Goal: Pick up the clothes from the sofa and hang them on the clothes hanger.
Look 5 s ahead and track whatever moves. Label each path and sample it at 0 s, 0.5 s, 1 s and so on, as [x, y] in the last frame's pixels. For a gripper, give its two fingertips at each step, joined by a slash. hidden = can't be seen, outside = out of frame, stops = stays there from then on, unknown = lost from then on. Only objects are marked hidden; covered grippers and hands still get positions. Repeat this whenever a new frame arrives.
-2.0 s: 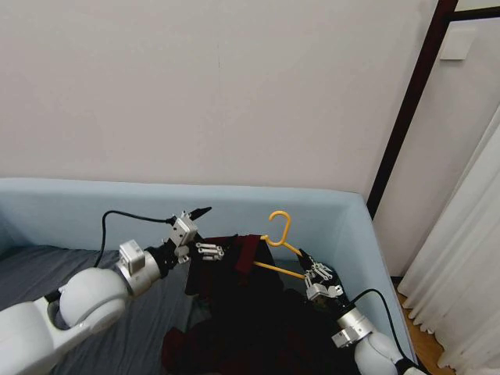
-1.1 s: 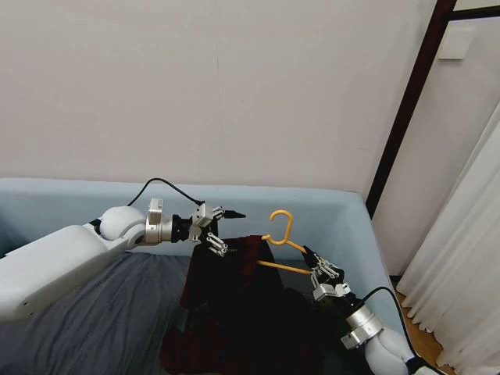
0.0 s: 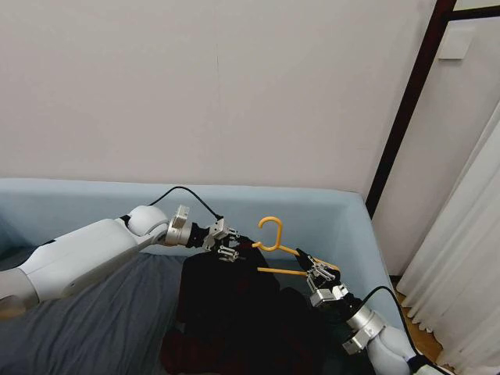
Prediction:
yellow clothes hanger: [267, 255] [266, 254] [266, 254] [262, 247] [260, 240] [263, 243] [263, 245] [262, 246] [262, 246] [255, 242] [243, 237]
robot's left gripper: [254, 245]/[254, 257] [254, 252]/[254, 255] [254, 253]/[254, 256] [248, 249]/[248, 252] [244, 242]/[244, 244] [248, 249]/[248, 251] [249, 251]/[249, 252] [248, 251]/[248, 253] [247, 253]/[247, 254] [243, 254]/[243, 255] [231, 246]/[231, 247]
robot's right gripper: [299, 252]/[298, 253] [297, 251]/[296, 252] [298, 251]/[296, 253] [312, 249]/[297, 263] [336, 289]/[314, 306] [319, 284]/[301, 299] [315, 287]/[299, 301] [306, 290]/[293, 299] [296, 296]/[293, 299] [297, 294]/[297, 294] [321, 270]/[321, 270]

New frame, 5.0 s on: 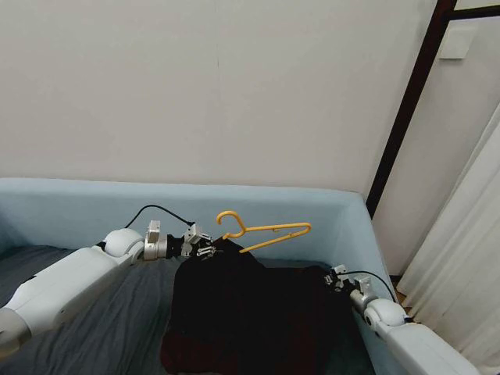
dark red shirt: [247, 315] [252, 309] [256, 300] [258, 289] [252, 277] [241, 266] [234, 257] [237, 261] [245, 270] [267, 281] [267, 287]
yellow clothes hanger: [243, 237] [230, 255] [221, 259] [218, 251] [218, 230] [217, 202] [219, 181] [231, 189] [250, 203] [280, 224] [280, 232]
robot's left gripper: [231, 246]/[231, 247] [218, 258]/[218, 259] [208, 261]/[208, 262] [206, 255]/[205, 256] [203, 243]/[203, 244] [198, 199]/[198, 200] [203, 186]/[203, 187] [216, 194]/[216, 195] [236, 210]/[236, 211] [262, 229]/[262, 230] [261, 237]/[261, 238]
robot's right gripper: [321, 270]/[321, 270] [336, 252]/[336, 252] [346, 233]/[346, 233] [351, 211]/[350, 211] [336, 199]/[336, 199] [299, 217]/[299, 217] [292, 262]/[291, 262] [295, 282]/[289, 287] [333, 232]/[308, 245] [350, 223]/[317, 240] [348, 231]/[323, 245]

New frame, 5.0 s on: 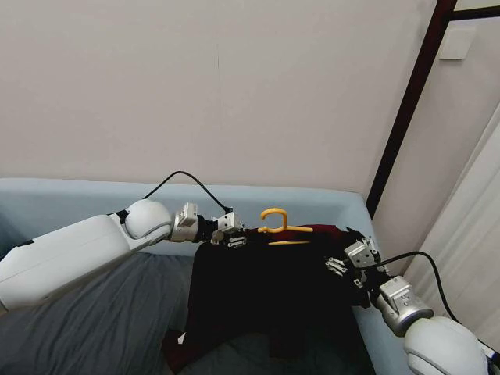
dark red shirt: [267, 287] [266, 288] [262, 290] [259, 292] [255, 285] [259, 271] [274, 262] [297, 262] [297, 261] [283, 260] [278, 264]
yellow clothes hanger: [280, 232] [278, 236] [273, 240] [267, 244] [262, 229] [266, 202] [283, 185] [305, 183] [303, 183] [291, 187] [284, 196]
robot's left gripper: [261, 237]/[261, 238] [259, 240]/[259, 242] [257, 243]/[257, 244] [252, 252]/[252, 253] [243, 236]/[244, 237] [248, 204]/[248, 205] [264, 186]/[264, 187] [286, 187]/[286, 188] [284, 180]/[284, 181] [258, 180]/[258, 181] [268, 199]/[268, 200]
robot's right gripper: [348, 231]/[323, 245] [338, 237]/[331, 242] [328, 237]/[328, 237] [324, 225]/[324, 225] [312, 237]/[312, 238] [300, 232]/[300, 232] [298, 229]/[298, 229] [298, 235]/[298, 235] [314, 243]/[305, 251] [349, 207]/[322, 227] [358, 193]/[331, 216]

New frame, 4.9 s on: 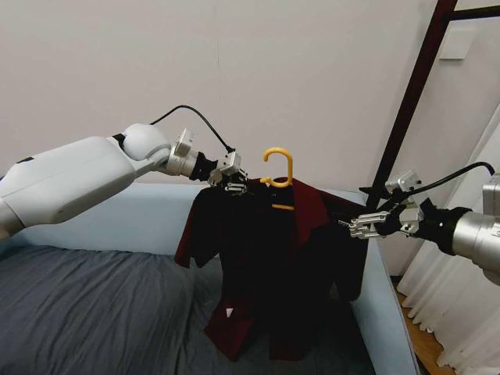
dark red shirt: [271, 259] [297, 276] [306, 282] [310, 286] [311, 285] [311, 276] [316, 270] [322, 270] [328, 271] stops
yellow clothes hanger: [280, 191] [295, 210] [305, 220] [305, 220] [304, 220] [315, 210] [328, 198] [332, 198] [336, 198] stops
robot's left gripper: [265, 192]/[264, 194] [280, 212]/[280, 213] [288, 218]/[287, 219] [288, 219]/[288, 220] [287, 213]/[287, 216] [284, 188]/[281, 210] [275, 158]/[283, 195] [245, 170]/[272, 189] [264, 191]/[292, 203] [282, 196]/[295, 202] [290, 201]/[290, 201]
robot's right gripper: [361, 191]/[331, 212] [347, 215]/[324, 241] [343, 228]/[327, 244] [333, 236]/[331, 239] [329, 238]/[328, 239] [334, 234]/[333, 235] [346, 218]/[345, 218] [358, 215]/[357, 215] [357, 213]/[355, 213] [353, 218]/[352, 218] [349, 220]/[348, 220]

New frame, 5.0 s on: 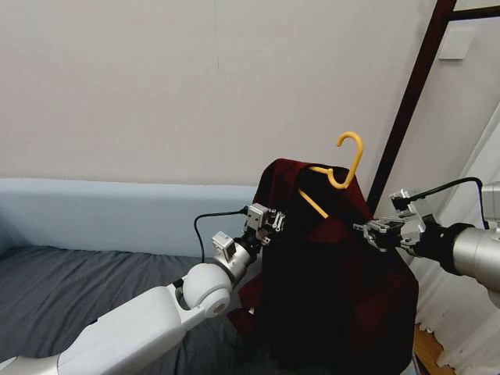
dark red shirt: [332, 272] [331, 272] [330, 273] [329, 273] [335, 272] [348, 273] [362, 268] [393, 252] [415, 223] [408, 208] [383, 209]
yellow clothes hanger: [337, 198] [338, 200] [338, 203] [339, 203] [345, 199] [361, 196] [376, 188] [410, 164] [436, 141] [435, 143] [406, 148]
robot's left gripper: [290, 201]/[290, 201] [290, 201]/[290, 201] [289, 212]/[289, 213] [283, 225]/[290, 228] [222, 239]/[247, 248] [172, 298]/[208, 302] [164, 310]/[200, 313] stops
robot's right gripper: [349, 220]/[348, 220] [352, 220]/[351, 220] [352, 222]/[351, 222] [350, 223]/[349, 223] [358, 219]/[357, 219] [372, 218]/[371, 218] [380, 216]/[379, 216] [430, 180]/[428, 180] [460, 153]/[458, 152] [438, 159]/[437, 159] [410, 169]/[408, 169]

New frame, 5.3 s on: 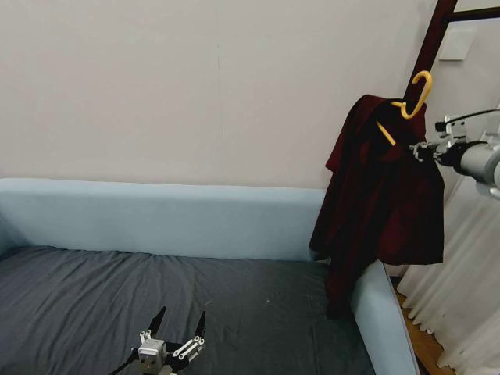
dark red shirt: [382, 191] [385, 156] [400, 139] [417, 156] [428, 154] [430, 138] [428, 135] [424, 141] [429, 147] [420, 160] [421, 152]
yellow clothes hanger: [403, 129] [409, 88] [431, 66] [453, 72] [467, 62] [468, 46] [468, 44] [470, 51] [474, 56] [468, 60] [459, 62]
robot's right gripper: [410, 141]/[409, 141] [416, 97]/[415, 97] [447, 72]/[446, 72] [468, 90]/[466, 90] [481, 74]/[479, 74] [485, 52]/[483, 52] [462, 56]/[461, 56] [467, 63]/[466, 63] [476, 71]/[474, 71] [471, 66]/[454, 67] [478, 48]/[436, 54]

